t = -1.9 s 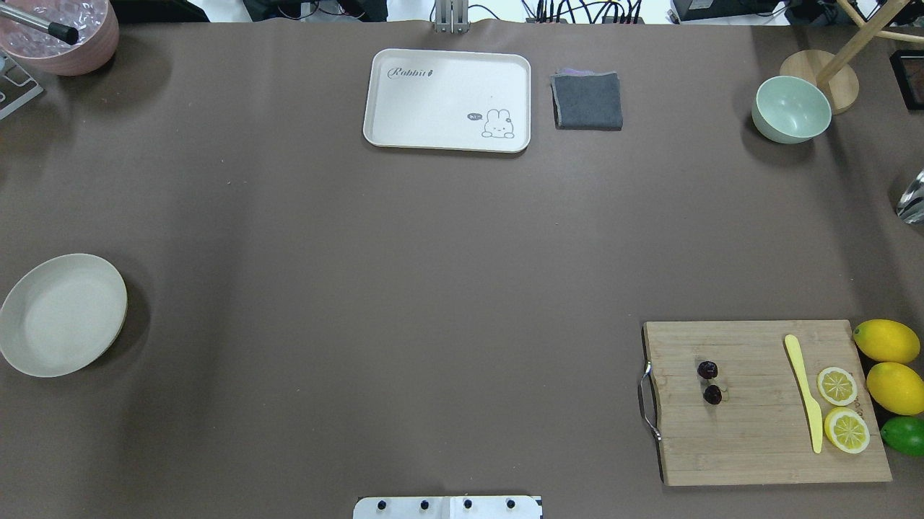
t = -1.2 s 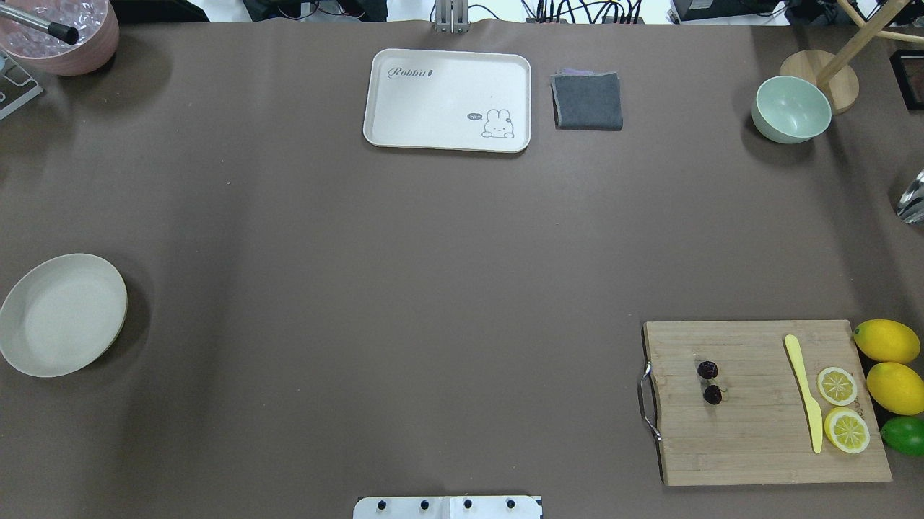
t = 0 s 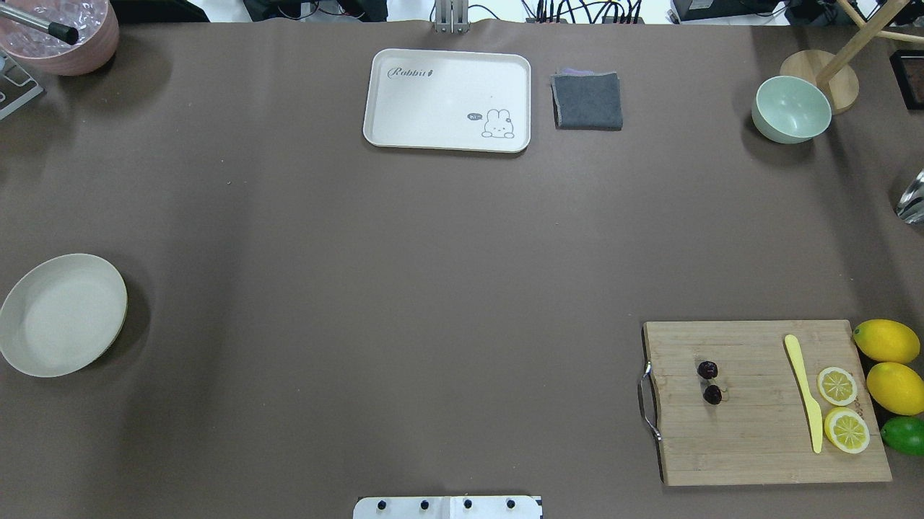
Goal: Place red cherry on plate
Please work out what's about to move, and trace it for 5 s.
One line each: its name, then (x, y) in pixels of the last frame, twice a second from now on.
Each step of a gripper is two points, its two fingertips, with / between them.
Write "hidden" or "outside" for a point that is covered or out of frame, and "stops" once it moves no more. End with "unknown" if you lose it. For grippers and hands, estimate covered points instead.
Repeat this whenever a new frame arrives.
robot's left gripper: outside outside outside outside outside outside outside outside outside outside/(20, 291) (11, 288)/(38, 303)

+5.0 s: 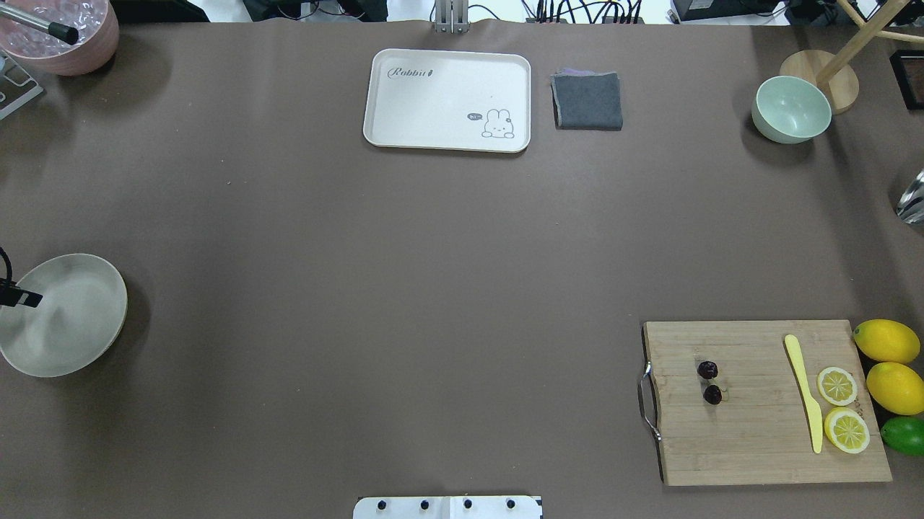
round cream plate: (62, 314) (67, 318) (78, 277) (148, 198) (320, 192) (420, 251) (444, 284) (446, 292) stops
robot's left gripper: (11, 288)/(38, 303) (30, 297)/(32, 298) (28, 268)/(30, 268) (105, 190)/(107, 190) (275, 193)/(277, 192) (360, 257)/(362, 257) (387, 294)/(389, 293) (389, 301)/(391, 301) (380, 302)/(398, 298) (331, 245)/(380, 236) (286, 196)/(337, 195)
robot's right gripper: outside outside outside outside outside outside outside outside (844, 157)/(907, 169) (763, 204)/(828, 220) (695, 280)/(758, 294)

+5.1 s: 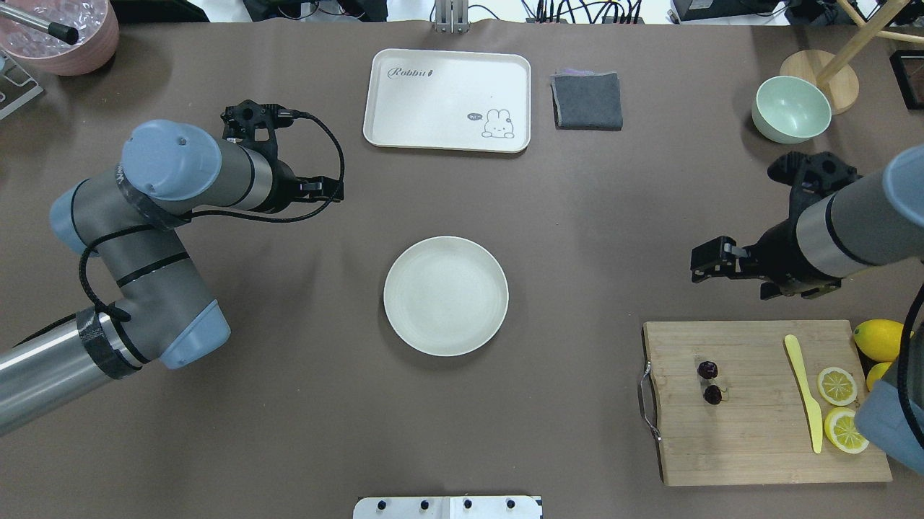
pair of dark red cherries: (710, 382) (710, 382) (710, 382) (710, 383) (712, 374) (692, 354) (609, 308) (497, 262) (461, 270) (440, 297) (440, 297)
robot's left gripper: (284, 194)/(334, 194) (284, 193)/(334, 194) (285, 194)/(336, 195) (285, 193)/(336, 194) (286, 193)/(336, 194) (286, 193)/(336, 194) (283, 191)/(333, 192) (277, 188)/(328, 189) (272, 186)/(323, 186) (272, 183)/(322, 184) (260, 176)/(310, 176)
robot's right gripper: (692, 299)/(754, 313) (689, 351)/(749, 359) (690, 379)/(747, 384) (697, 386)/(733, 388) (712, 381)/(724, 382) (705, 358)/(711, 358) (602, 306)/(607, 307) (498, 265)/(504, 266) (453, 282)/(459, 282) (432, 288)/(466, 292) (444, 223)/(499, 235)

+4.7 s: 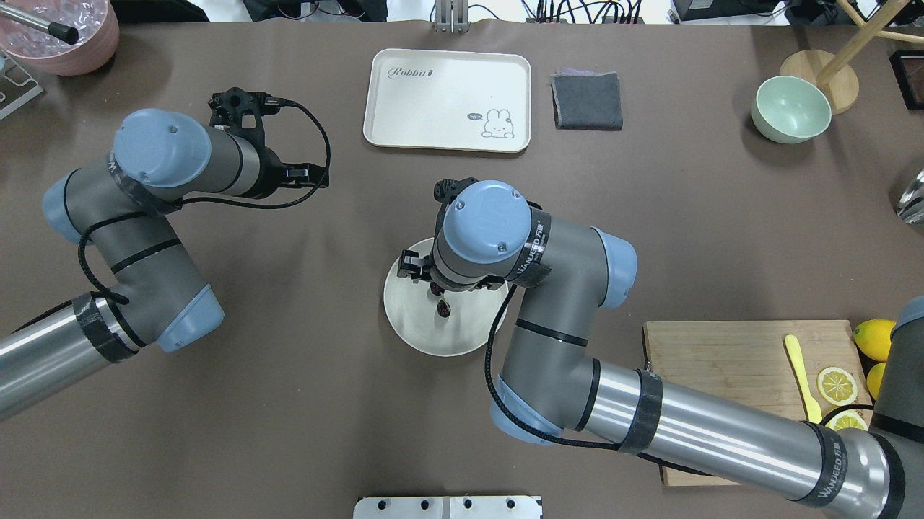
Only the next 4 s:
robot's left gripper: (271, 180)/(321, 180) (241, 165)/(291, 168) (150, 144)/(202, 152) outside/(41, 123) outside outside outside stops
robot's right gripper: (421, 272)/(470, 279) (494, 183)/(550, 193) (672, 146)/(728, 145) (892, 148)/outside outside outside outside outside outside

